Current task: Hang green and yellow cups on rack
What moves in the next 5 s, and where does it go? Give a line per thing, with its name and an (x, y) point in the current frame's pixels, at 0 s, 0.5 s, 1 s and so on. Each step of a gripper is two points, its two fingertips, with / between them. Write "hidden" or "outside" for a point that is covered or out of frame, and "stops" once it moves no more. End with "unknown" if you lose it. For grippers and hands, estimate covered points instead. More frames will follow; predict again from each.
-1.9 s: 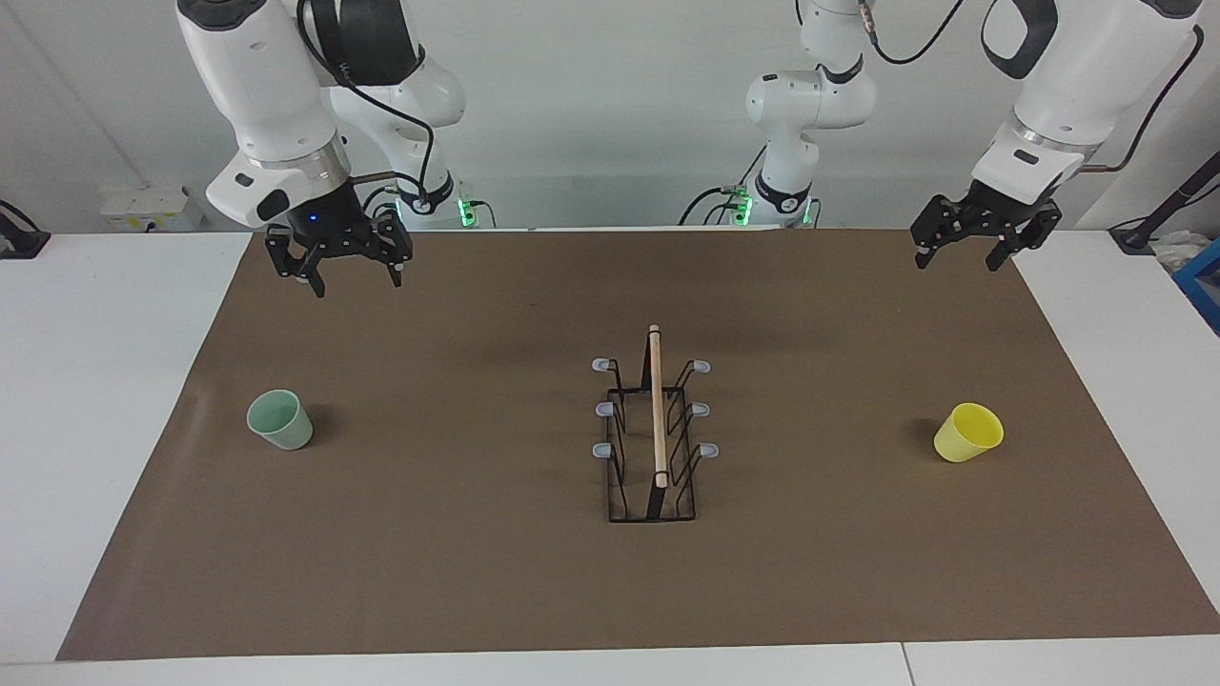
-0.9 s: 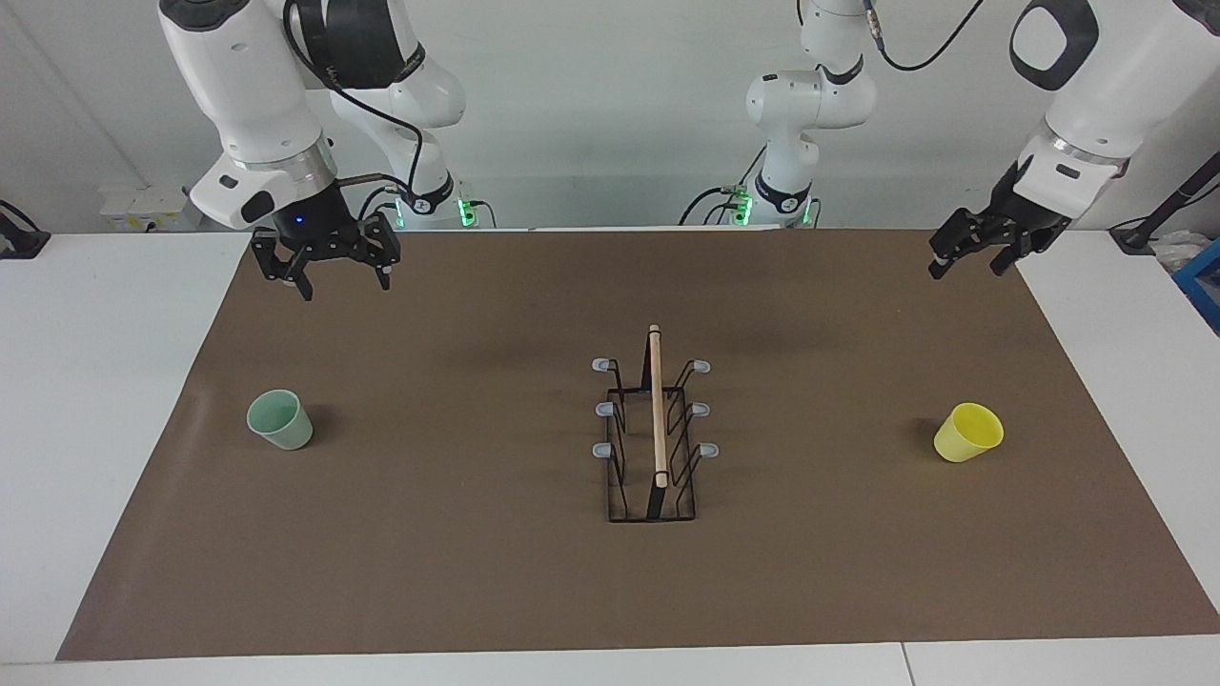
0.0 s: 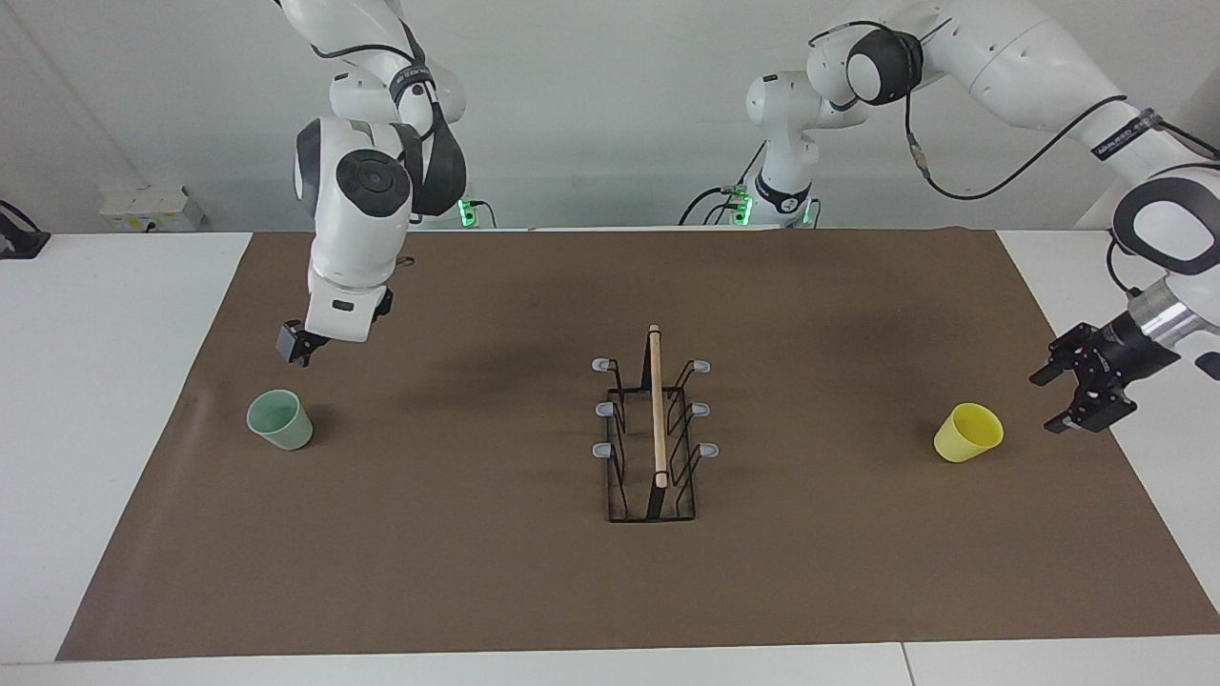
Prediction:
green cup: (280, 419) (280, 419) (280, 419) (280, 419) (280, 419) (280, 419) (280, 419) (279, 415) (285, 403) (312, 367) (363, 319)
yellow cup: (968, 433) (968, 433) (968, 433) (968, 433) (968, 432) (959, 432) (945, 436) (959, 410) (953, 379) (898, 348) (820, 343)
robot's left gripper: (1054, 430)/(1038, 386) (1052, 471)/(1015, 426) (1012, 459)/(976, 416) (986, 456)/(947, 414) (980, 456)/(936, 418) (971, 460)/(927, 424) (957, 477)/(925, 452) (1001, 458)/(969, 432) (973, 424)/(960, 399) (901, 379)/(914, 360) (804, 380)/(831, 370)
robot's right gripper: (300, 360)/(354, 332) (272, 380)/(309, 341) (318, 419)/(333, 374) (326, 434)/(331, 391) (312, 441)/(313, 400) (289, 447)/(290, 407) (285, 451)/(285, 411) (276, 449)/(276, 420) (287, 440)/(293, 411) (314, 398)/(331, 370) (346, 348)/(373, 322)

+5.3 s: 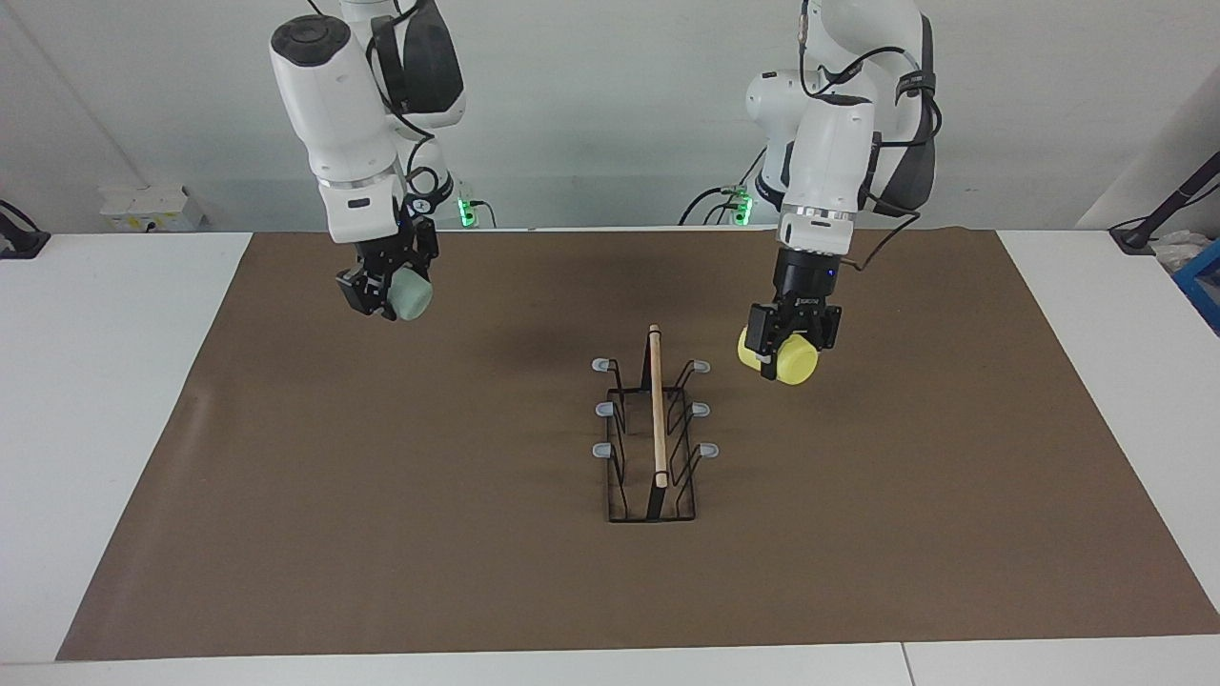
green cup: (400, 292) (435, 278) (490, 287) (549, 309) (590, 328) (601, 338) (608, 343) (616, 342) (625, 341) (619, 347) (612, 353)
yellow cup: (778, 353) (741, 366) (718, 370) (706, 364) (694, 373) (688, 382) stops
robot's left gripper: (770, 382)/(800, 379) (731, 391)/(761, 392) (703, 394)/(733, 397) (692, 388)/(723, 387) (681, 378)/(727, 374) (697, 369)/(749, 361) (772, 356)/(830, 350) (864, 341)/(927, 338) (917, 320)/(984, 318) (935, 310)/(1004, 308) (937, 307)/(1005, 306)
robot's right gripper: (390, 319)/(421, 292) (429, 313)/(465, 279) (490, 318)/(527, 279) (558, 329)/(588, 293) (596, 352)/(622, 317) (605, 358)/(629, 325) (613, 362)/(636, 330) (616, 363)/(638, 330) (628, 364)/(653, 333) (624, 368)/(651, 337) (614, 377)/(641, 347)

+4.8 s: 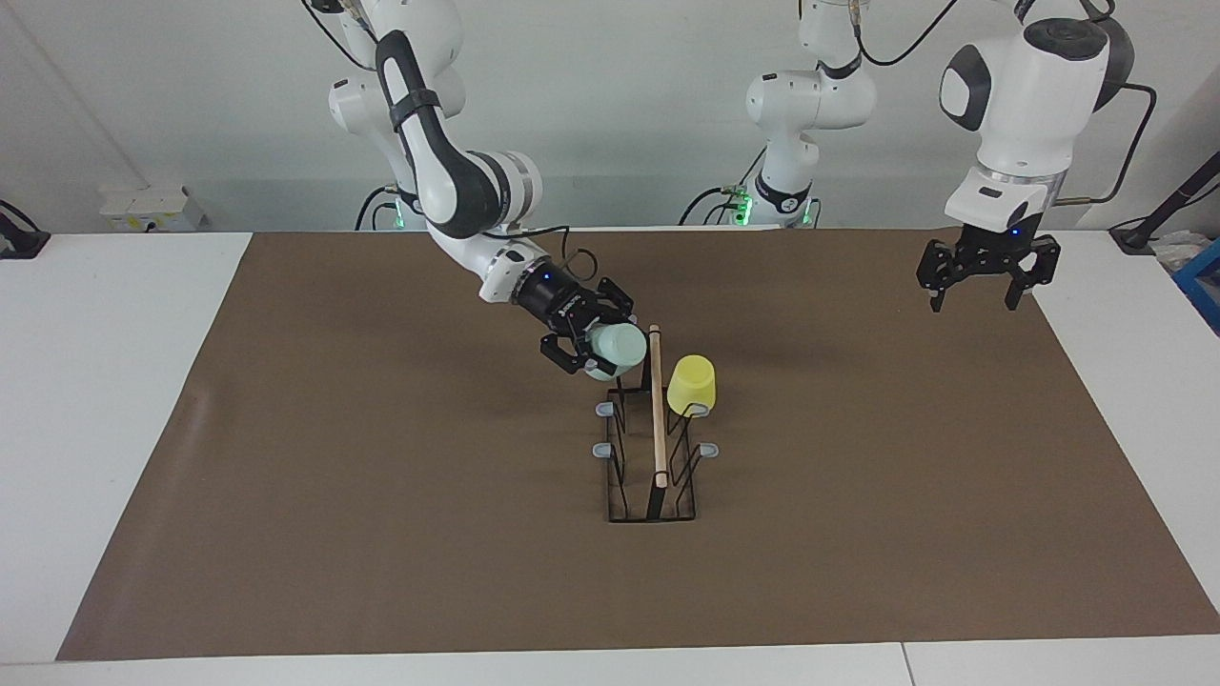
green cup: (614, 351) (614, 353) (619, 349) (615, 350) (611, 351) (606, 361) (608, 365) (611, 371) stops
robot's left gripper: (940, 307)/(1010, 305) (940, 293)/(1007, 293) (933, 278)/(999, 283) (937, 269)/(1003, 274) (933, 268)/(998, 273) (930, 265)/(994, 270) (942, 263)/(1008, 268) stops
robot's right gripper: (618, 373)/(644, 342) (616, 376)/(643, 346) (623, 373)/(648, 342) (621, 372)/(646, 340) (619, 367)/(640, 335) (610, 378)/(630, 347) (610, 379)/(630, 348) (599, 386)/(627, 342) (589, 397)/(618, 355) (561, 409)/(590, 370) (530, 404)/(563, 369)

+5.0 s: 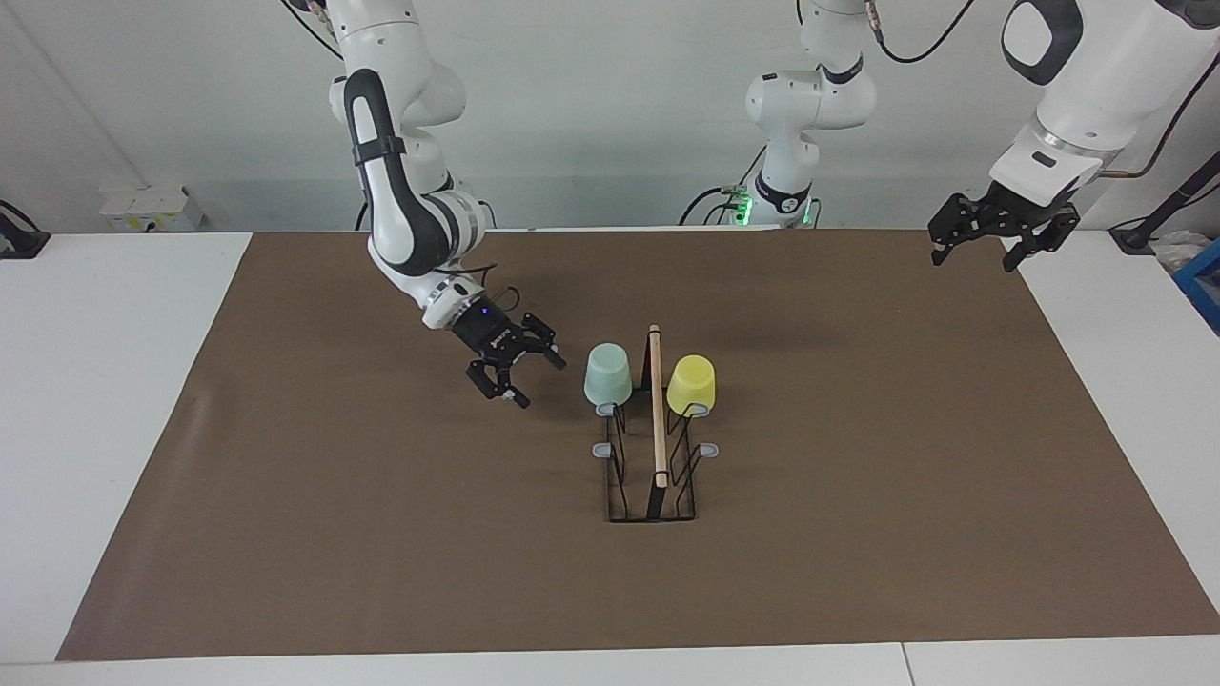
robot's right gripper: (530, 404)/(562, 369) (500, 406)/(525, 369) (456, 392)/(476, 347) (406, 307)/(440, 258) (349, 299)/(397, 257) (284, 284)/(346, 254) (307, 257)/(373, 246) (318, 279)/(384, 268) stops

